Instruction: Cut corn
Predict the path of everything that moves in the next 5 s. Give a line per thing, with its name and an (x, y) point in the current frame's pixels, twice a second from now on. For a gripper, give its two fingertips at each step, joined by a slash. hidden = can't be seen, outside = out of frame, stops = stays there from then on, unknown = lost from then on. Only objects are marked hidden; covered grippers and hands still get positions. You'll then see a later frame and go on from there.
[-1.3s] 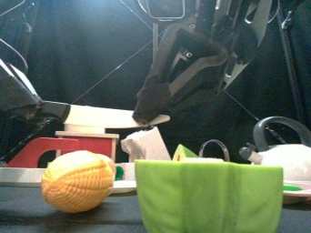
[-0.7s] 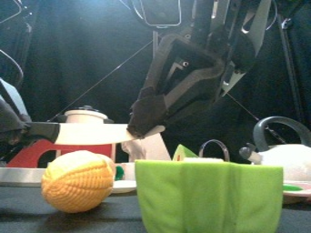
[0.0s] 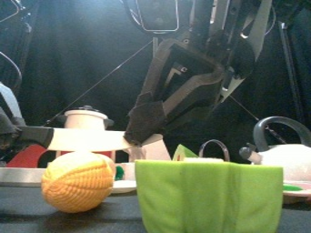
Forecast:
toy knife with white blade and black handle: (84, 139) (83, 147) (83, 155) (83, 162) (83, 166) (82, 168) (81, 171) (81, 178) (80, 186) hidden hidden
yellow toy corn tip half: (77, 182) (77, 182) (79, 182) (81, 181) (82, 181) (81, 182) (80, 182) (58, 188) (30, 195) (62, 201) (58, 195)
robot's left gripper: (33, 144)/outside (31, 151)/outside (30, 163)/outside (28, 172)/outside (28, 174)/outside (26, 175)/outside (25, 178)/outside (23, 181)/outside (23, 185)/outside (20, 195)/outside (22, 182)/outside
robot's right gripper: (135, 121)/(140, 131) (136, 135)/(141, 143) (137, 144)/(142, 152) (137, 149)/(142, 156) (137, 154)/(142, 161) (138, 159)/(143, 165) (138, 162)/(143, 168) (137, 164)/(142, 170) (140, 180)/(145, 184) (139, 186)/(144, 190) (140, 180)/(146, 185)

